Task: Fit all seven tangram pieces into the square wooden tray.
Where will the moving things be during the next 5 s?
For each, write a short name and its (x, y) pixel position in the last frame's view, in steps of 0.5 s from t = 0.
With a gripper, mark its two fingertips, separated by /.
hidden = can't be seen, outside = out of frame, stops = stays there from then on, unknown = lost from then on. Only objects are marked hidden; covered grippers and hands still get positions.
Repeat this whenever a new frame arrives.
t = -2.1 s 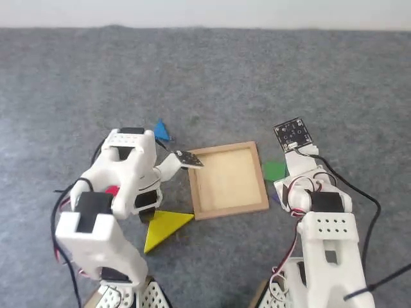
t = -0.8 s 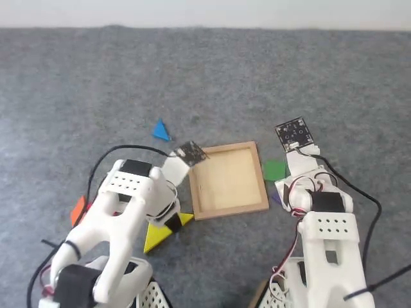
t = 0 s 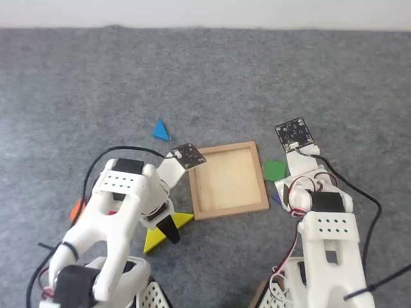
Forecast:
large yellow triangle: (164, 227) (164, 227) (163, 226) (162, 224) (151, 219) (143, 214) stops
left gripper: (177, 243)/(155, 216) (177, 239)/(154, 213) (175, 238)/(154, 212) (174, 235)/(153, 211) (166, 215)/(150, 201) (153, 186)/(139, 177) (145, 201)/(129, 188) (147, 237)/(126, 213) (153, 236)/(132, 210) (152, 225)/(133, 204) (148, 249)/(128, 213)

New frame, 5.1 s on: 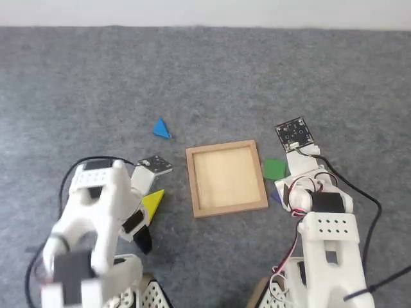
large yellow triangle: (143, 213) (144, 202) (145, 194) (145, 194) (145, 194) (145, 194) (145, 194) (145, 194) (145, 195) (147, 197) (150, 199)
left gripper: (147, 253)/(127, 215) (145, 214)/(131, 195) (138, 191)/(124, 179) (132, 200)/(117, 180) (135, 205)/(120, 181) (142, 205)/(126, 181) (148, 205)/(131, 182) (152, 202)/(135, 181) (154, 204)/(136, 182) (155, 209)/(136, 184) (157, 212)/(139, 185)
right gripper: (287, 194)/(295, 191) (287, 194)/(295, 191) (287, 194)/(295, 191) (287, 194)/(295, 191) (286, 196)/(295, 193) (285, 200)/(294, 197) (284, 203)/(293, 201) stops

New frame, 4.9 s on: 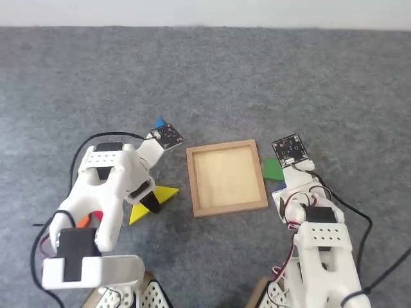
large yellow triangle: (150, 199) (149, 198) (149, 197) (149, 196) (148, 196) (147, 195) (147, 195) (146, 195) (146, 196) (145, 196) (142, 196)
left gripper: (157, 212)/(139, 185) (157, 212)/(139, 185) (156, 211)/(139, 184) (155, 210)/(139, 183) (155, 211)/(139, 183) (155, 212)/(138, 183) (154, 213)/(138, 183) (154, 212)/(137, 183) (153, 212)/(137, 182) (152, 212)/(136, 182) (147, 209)/(133, 182)

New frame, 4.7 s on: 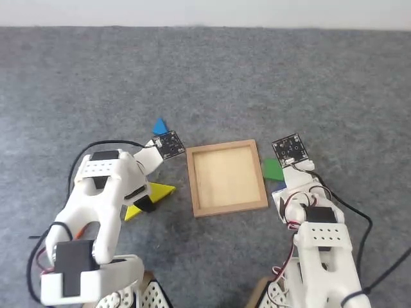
left gripper: (152, 212)/(136, 182) (143, 207)/(130, 182) (146, 210)/(130, 182) (147, 211)/(131, 182) (147, 208)/(131, 181) (139, 202)/(124, 180) (119, 196)/(107, 182) (100, 190)/(90, 184) (85, 185)/(77, 184) (78, 182)/(71, 181) (71, 184)/(64, 183)
right gripper: (284, 205)/(292, 202) (284, 205)/(292, 202) (284, 205)/(292, 202) (284, 205)/(292, 202) (284, 205)/(292, 202) (275, 203)/(283, 200) (252, 200)/(259, 194) (230, 196)/(235, 188) (199, 192)/(202, 180) (160, 191)/(159, 173) (145, 210)/(139, 184)

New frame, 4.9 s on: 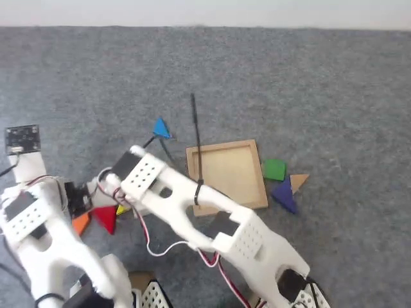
large yellow triangle: (139, 192) (139, 197) (137, 187) (133, 166) (132, 162) (132, 163) (132, 163) (138, 165) (144, 168) stops
left gripper: (71, 184)/(64, 183) (71, 185)/(64, 183) (71, 185)/(64, 184) (71, 185)/(64, 184) (69, 183)/(62, 182) (63, 180)/(57, 181) (60, 178)/(54, 181) (63, 179)/(57, 180) (63, 176)/(57, 179) (61, 176)/(55, 179) (60, 176)/(54, 179)
right gripper: (145, 210)/(139, 184) (143, 209)/(136, 184) (149, 193)/(145, 173) (160, 167)/(163, 155) (147, 172)/(149, 152) (136, 178)/(136, 152) (133, 179)/(131, 151) (141, 179)/(136, 151) (148, 179)/(143, 152) (144, 175)/(144, 152) (145, 171)/(148, 153)

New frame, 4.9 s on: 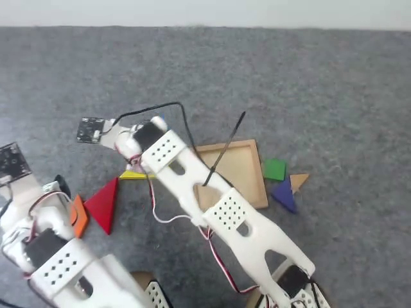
large yellow triangle: (146, 168) (146, 167) (147, 166) (148, 167) (150, 169) (151, 170) (154, 169) (158, 167) stops
left gripper: (60, 176)/(54, 179) (60, 176)/(54, 179) (60, 176)/(54, 179) (60, 176)/(54, 179) (60, 176)/(54, 179) (60, 176)/(54, 179) (66, 174)/(60, 176) (73, 171)/(66, 173) (96, 171)/(85, 170) (137, 178)/(119, 164) (149, 182)/(143, 153)
right gripper: (144, 171)/(148, 153) (147, 174)/(148, 152) (151, 177)/(147, 151) (154, 180)/(147, 152) (157, 183)/(147, 154) (158, 184)/(147, 155) (172, 166)/(166, 142) (189, 143)/(190, 125) (237, 136)/(243, 122) (309, 154)/(317, 143) (296, 184)/(305, 179)

